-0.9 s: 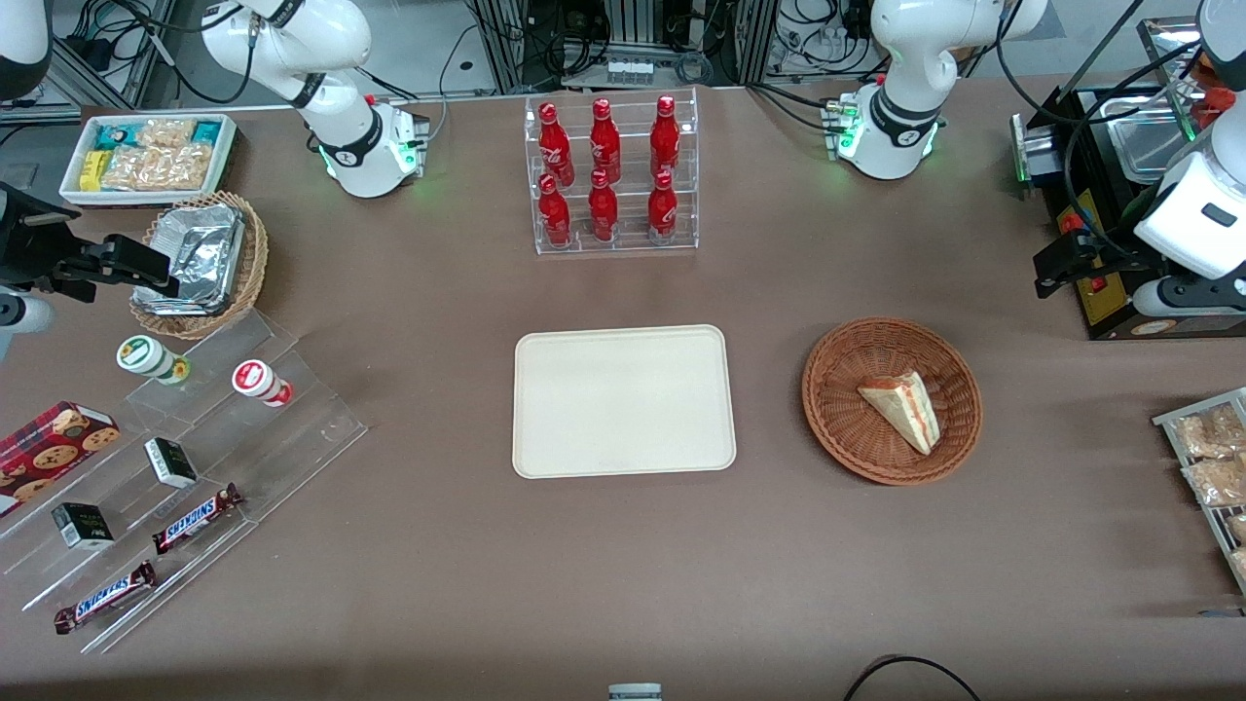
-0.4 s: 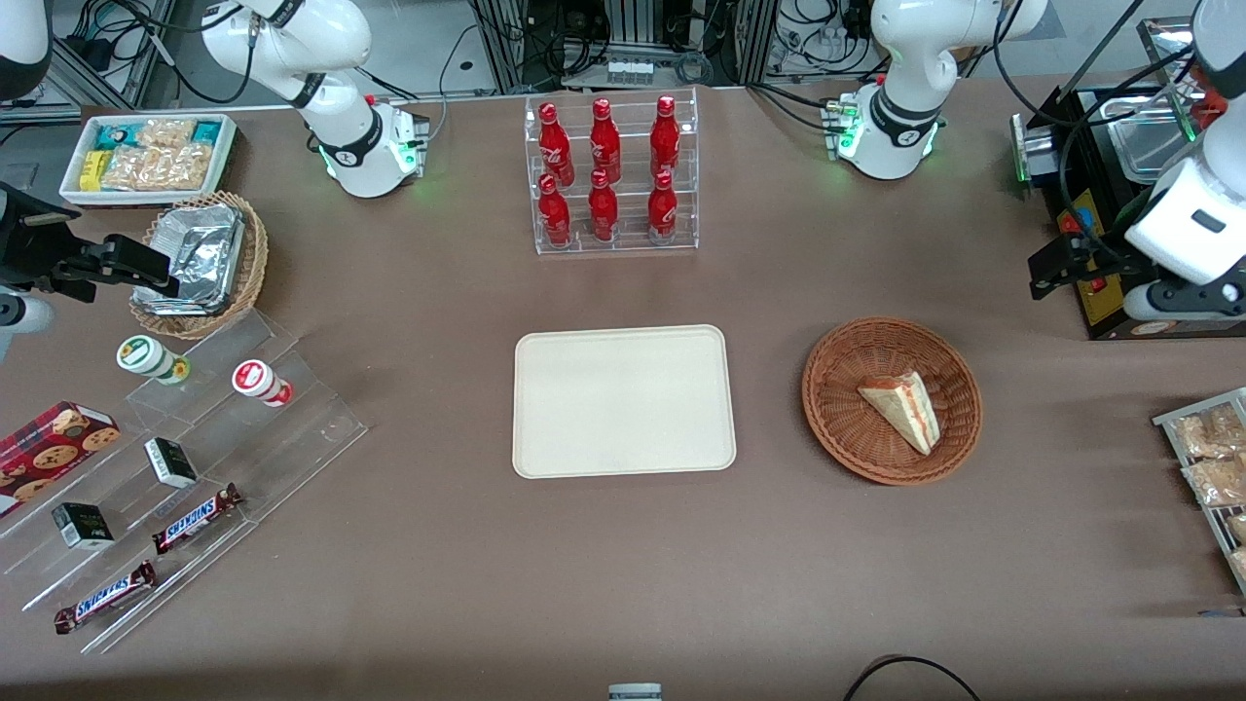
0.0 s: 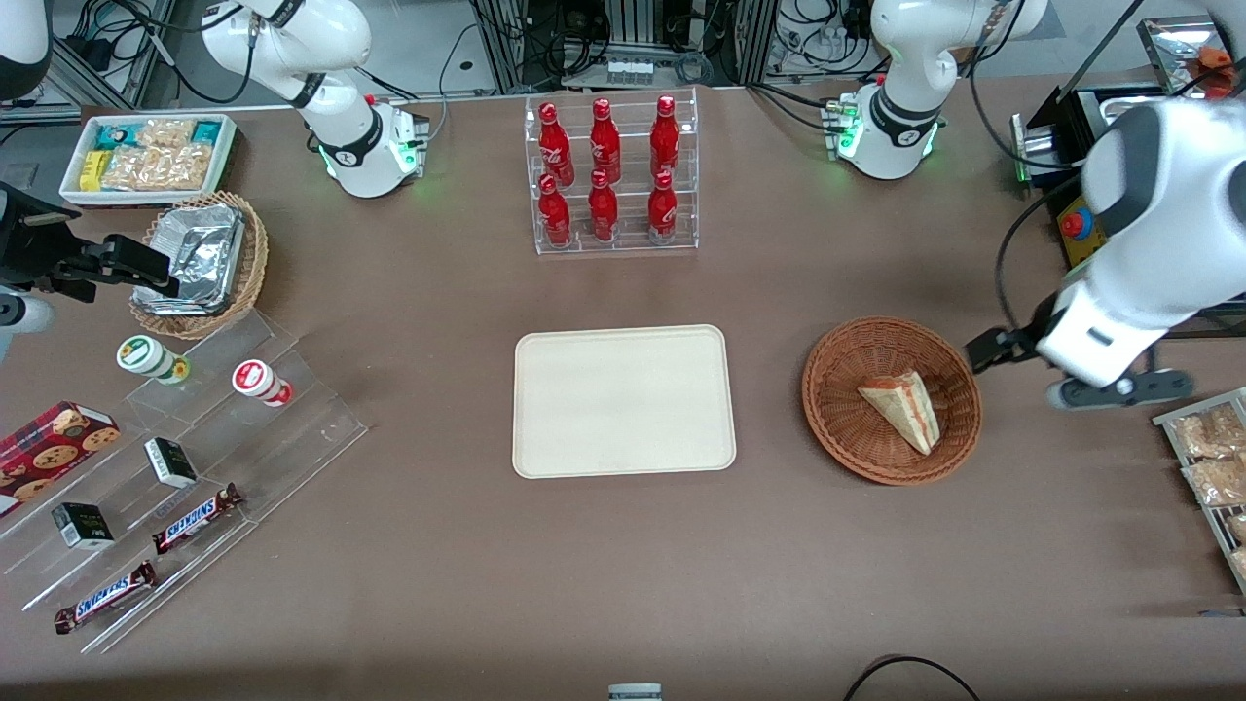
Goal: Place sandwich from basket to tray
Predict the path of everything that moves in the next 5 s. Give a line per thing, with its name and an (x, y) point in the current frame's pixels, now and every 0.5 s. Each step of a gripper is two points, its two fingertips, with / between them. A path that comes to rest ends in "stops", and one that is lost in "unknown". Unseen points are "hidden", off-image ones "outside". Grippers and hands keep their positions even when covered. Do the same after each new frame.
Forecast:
triangular sandwich: (901, 409) (901, 409) (901, 409) (901, 409) (901, 411) (843, 411) (708, 406) (629, 404) (616, 411) stops
gripper: (975, 368)/(1045, 360) (911, 402)/(957, 376) (883, 396)/(923, 366) (881, 399)/(918, 370) (897, 397)/(911, 387) (852, 385)/(861, 382) (693, 361)/(703, 360) (613, 363)/(621, 364) (616, 384)/(624, 384) (598, 383)/(640, 383) (612, 375)/(672, 366)

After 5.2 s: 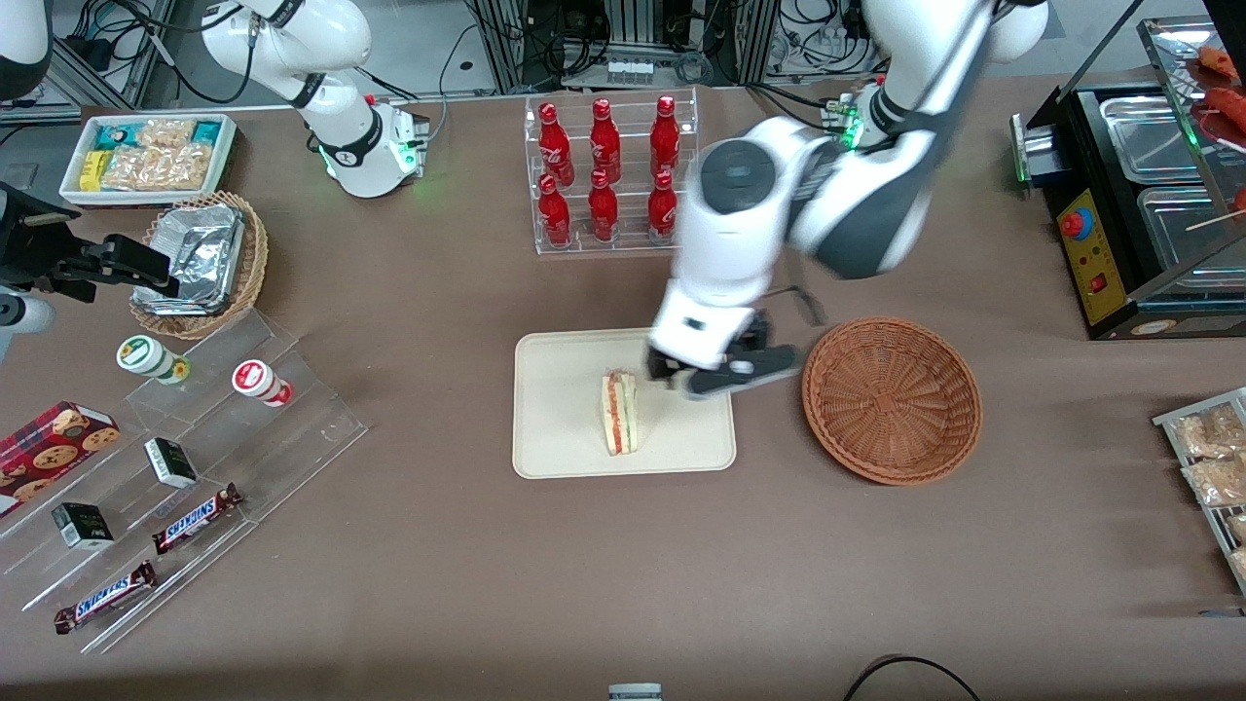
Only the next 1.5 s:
gripper: (675, 384)/(738, 366) (884, 345)/(956, 328) (979, 280)/(1056, 275) (985, 292)/(1060, 287)

